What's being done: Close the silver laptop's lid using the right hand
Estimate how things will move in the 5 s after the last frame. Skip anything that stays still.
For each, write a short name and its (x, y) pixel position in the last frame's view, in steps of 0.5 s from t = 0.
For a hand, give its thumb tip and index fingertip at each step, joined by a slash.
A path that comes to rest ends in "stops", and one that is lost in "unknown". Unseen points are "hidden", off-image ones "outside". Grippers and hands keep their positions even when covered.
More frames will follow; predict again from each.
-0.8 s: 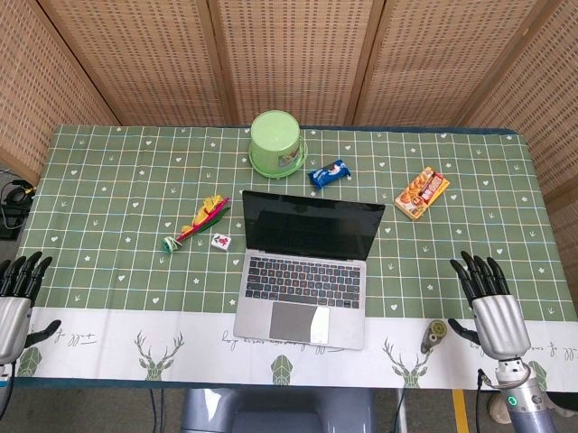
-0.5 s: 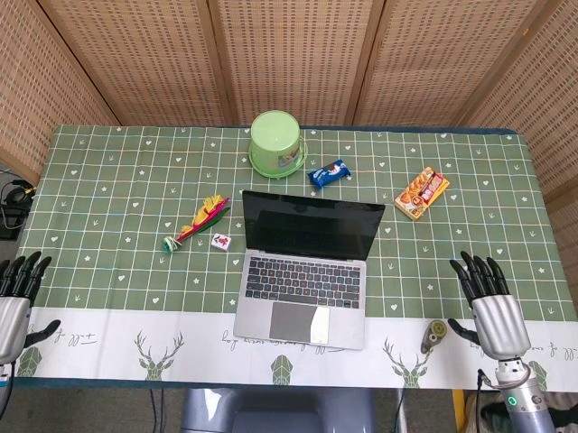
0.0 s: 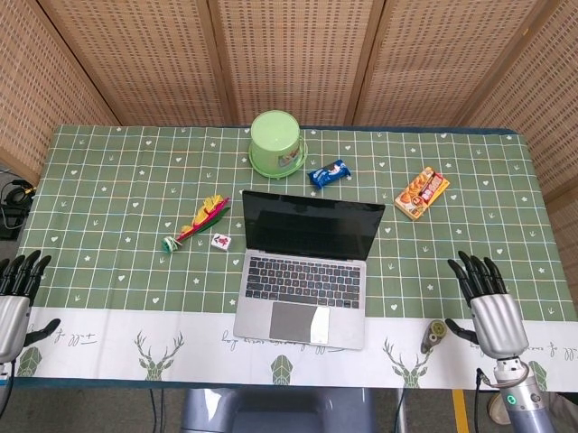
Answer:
silver laptop: (306, 269) (306, 269) (306, 269) (306, 269) (306, 269) (305, 271) (304, 275) (302, 281) (300, 292) (296, 303) (296, 305)
left robot hand: (59, 320)/(50, 256) (57, 319)/(47, 255) (55, 318)/(44, 253) (53, 316)/(41, 251) (51, 315)/(40, 250) (51, 315)/(40, 250) (52, 315)/(40, 251) (53, 316)/(41, 251) (54, 317)/(43, 252) stops
right robot hand: (446, 320)/(449, 260) (424, 296)/(435, 239) (407, 260)/(422, 209) (388, 240)/(404, 192) (374, 236)/(385, 192) (366, 238)/(371, 199) (361, 241)/(362, 207) (359, 247)/(356, 215) (351, 262)/(348, 228) (344, 276)/(339, 242) (337, 290)/(330, 255)

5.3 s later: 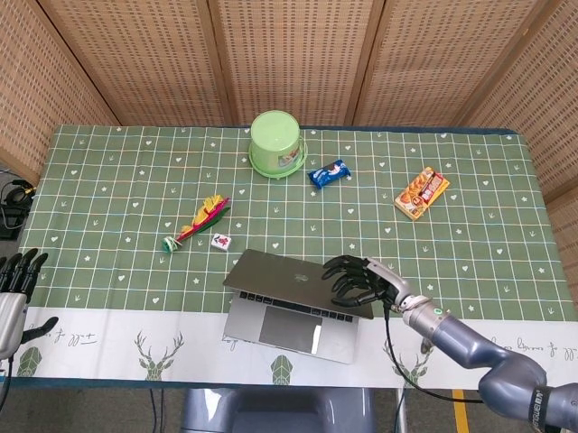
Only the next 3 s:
right robot hand: (331, 300)/(323, 266) (322, 322)/(312, 288) (317, 333)/(307, 300) (317, 335)/(308, 304) (321, 335)/(312, 296) (348, 330)/(340, 271) (380, 323)/(376, 256)

